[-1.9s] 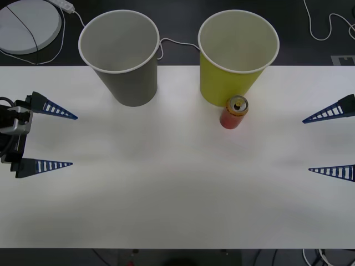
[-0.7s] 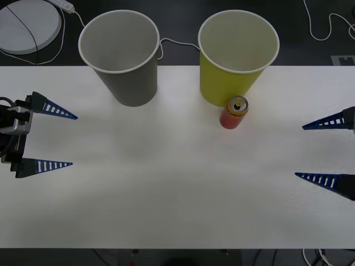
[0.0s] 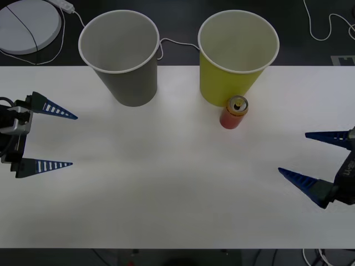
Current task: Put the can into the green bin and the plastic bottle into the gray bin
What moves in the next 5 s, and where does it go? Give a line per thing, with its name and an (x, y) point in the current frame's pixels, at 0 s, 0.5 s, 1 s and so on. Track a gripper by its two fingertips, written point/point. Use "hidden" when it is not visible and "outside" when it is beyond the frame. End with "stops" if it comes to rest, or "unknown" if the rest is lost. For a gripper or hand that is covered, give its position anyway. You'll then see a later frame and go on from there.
robot's right gripper: (282, 170)/(306, 137) (278, 163)/(310, 140) (271, 160)/(304, 143) (260, 159)/(292, 143) (245, 154)/(276, 139) (232, 149)/(262, 135) (223, 140)/(253, 127) (214, 130)/(243, 119) (211, 123)/(240, 113) (211, 117)/(240, 107) (213, 115)/(238, 106)

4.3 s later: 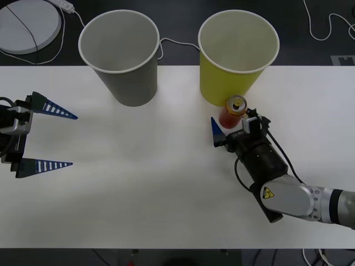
red and gold soda can: (233, 112) (233, 112) (232, 112) (232, 112) (239, 116) (245, 120) (250, 117) (266, 109) (294, 95) (314, 65) (303, 38)
robot's right gripper: (212, 120)/(241, 109) (211, 116)/(240, 105) (220, 112)/(230, 108) (223, 111)/(230, 109) (228, 118)/(234, 114) (234, 122)/(240, 116) (239, 122)/(243, 115) (255, 117)/(257, 109) (283, 106)/(285, 97) (305, 76)/(306, 67) (290, 50)/(292, 42)

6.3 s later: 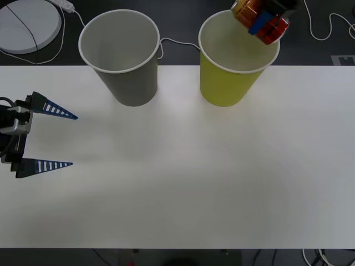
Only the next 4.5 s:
red and gold soda can: (260, 17) (240, 42) (222, 64) (220, 64) stops
robot's right gripper: (252, 29)/(256, 21) (249, 39)/(264, 9) (273, 48)/(283, 13) (304, 69)/(302, 32) (327, 88)/(317, 46) (333, 118)/(320, 73) (335, 142)/(320, 96) (329, 151)/(319, 107) (323, 161)/(315, 117) (317, 168)/(309, 124)

